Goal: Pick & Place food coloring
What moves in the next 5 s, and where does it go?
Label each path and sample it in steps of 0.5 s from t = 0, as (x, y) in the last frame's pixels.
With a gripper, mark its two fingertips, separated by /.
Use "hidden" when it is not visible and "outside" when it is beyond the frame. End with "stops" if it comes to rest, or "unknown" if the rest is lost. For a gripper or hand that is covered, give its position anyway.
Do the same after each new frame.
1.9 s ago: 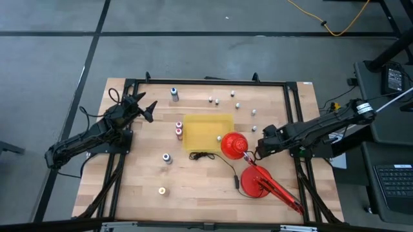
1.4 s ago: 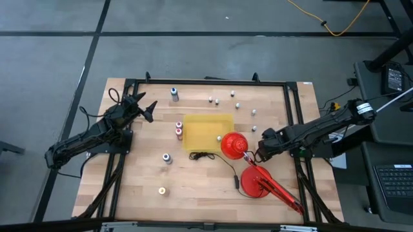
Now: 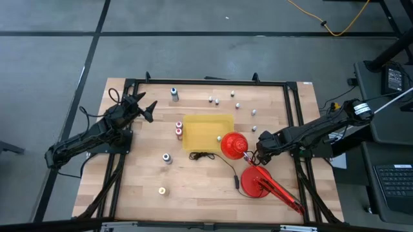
robot's right gripper: (263, 156)/(272, 149) (266, 155)/(271, 150) (267, 153)/(270, 151) (270, 149)/(272, 147) (271, 128)/(273, 126) (242, 103)/(244, 101) (212, 118)/(213, 116) (209, 137)/(209, 134) (210, 140)/(211, 137) (212, 141)/(213, 138) (215, 140)/(216, 136)

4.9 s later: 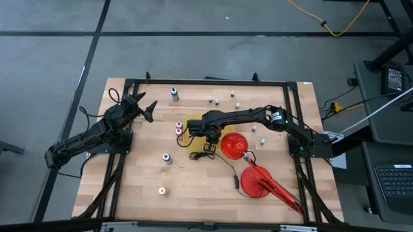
robot's right gripper: (214, 140)/(215, 137) (215, 142)/(217, 137) (213, 142)/(216, 134) (215, 119)/(222, 110) (243, 117)/(252, 109) (261, 137)/(269, 129) (260, 144)/(267, 135) (257, 145)/(264, 137) (259, 145)/(264, 139) (262, 143)/(263, 141) (264, 139)/(266, 137)

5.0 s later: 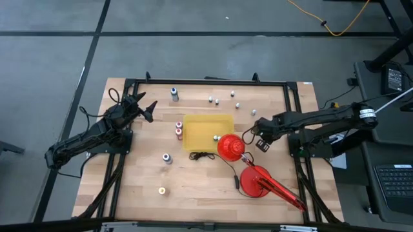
robot's right gripper: (264, 139)/(266, 137) (260, 117)/(262, 116) (228, 109)/(229, 107) (209, 125)/(210, 123) (208, 138)/(208, 135) (212, 140)/(212, 138) (212, 143)/(213, 138) (211, 141)/(212, 134) (211, 122)/(215, 113) (230, 104)/(240, 96) (254, 125)/(263, 117)

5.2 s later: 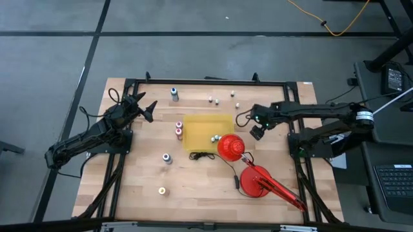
robot's right gripper: (255, 131)/(263, 123) (249, 134)/(256, 126) (251, 132)/(255, 129) (252, 128)/(254, 126) (245, 109)/(246, 107) (220, 106)/(222, 104) (211, 124)/(212, 122) (208, 130)/(210, 128) (208, 133)/(210, 131) (210, 134)/(211, 132) (211, 135)/(214, 132)

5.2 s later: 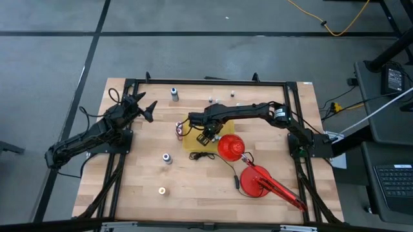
robot's right gripper: (210, 136)/(214, 132) (211, 133)/(214, 130) (207, 105)/(212, 101) (206, 95)/(213, 91) (207, 102)/(214, 97) (208, 103)/(212, 99) (210, 103)/(211, 102) (210, 105)/(212, 103) (209, 124)/(211, 122) (215, 129)/(217, 128) (216, 133)/(218, 131)

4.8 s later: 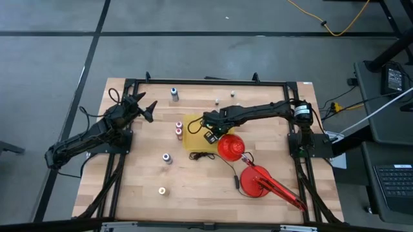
robot's right gripper: (216, 133)/(218, 131) (215, 135)/(217, 133) (214, 136)/(217, 133) (212, 130)/(217, 126) (221, 106)/(229, 101) (250, 106)/(260, 102) (250, 112)/(259, 108) (250, 114)/(257, 110) (252, 112)/(254, 111) (246, 104)/(248, 102) (226, 102)/(228, 100)

